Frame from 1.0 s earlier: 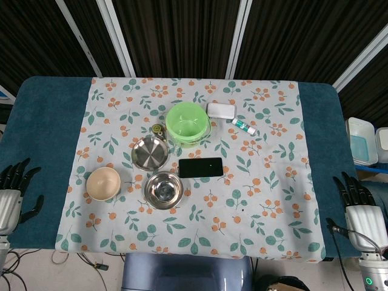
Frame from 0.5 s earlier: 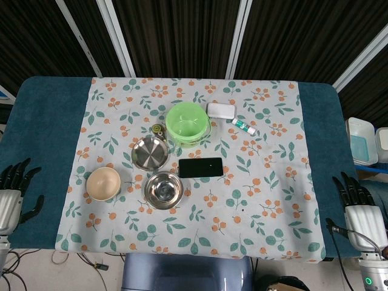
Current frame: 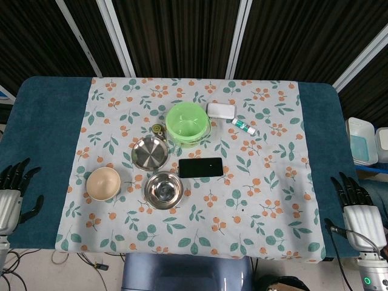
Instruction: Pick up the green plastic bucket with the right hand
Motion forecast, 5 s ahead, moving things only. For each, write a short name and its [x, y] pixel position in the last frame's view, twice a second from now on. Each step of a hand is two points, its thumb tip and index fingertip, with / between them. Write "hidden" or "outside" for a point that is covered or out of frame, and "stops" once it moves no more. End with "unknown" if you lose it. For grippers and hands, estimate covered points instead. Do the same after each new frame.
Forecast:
green plastic bucket: [187, 124] [187, 124] [187, 124] [187, 124] [187, 124] [187, 124] [187, 124] [191, 126] [199, 129] [215, 125] [258, 123]
right robot hand: [326, 219]/[331, 177] [313, 213]/[313, 172] [273, 188]/[268, 145] [238, 170]/[231, 130] [209, 159]/[204, 126] [192, 156]/[188, 124] [182, 156]/[179, 129] [183, 152]/[181, 130] [188, 147]/[186, 130] [204, 143]/[202, 128] [247, 146]/[248, 132]

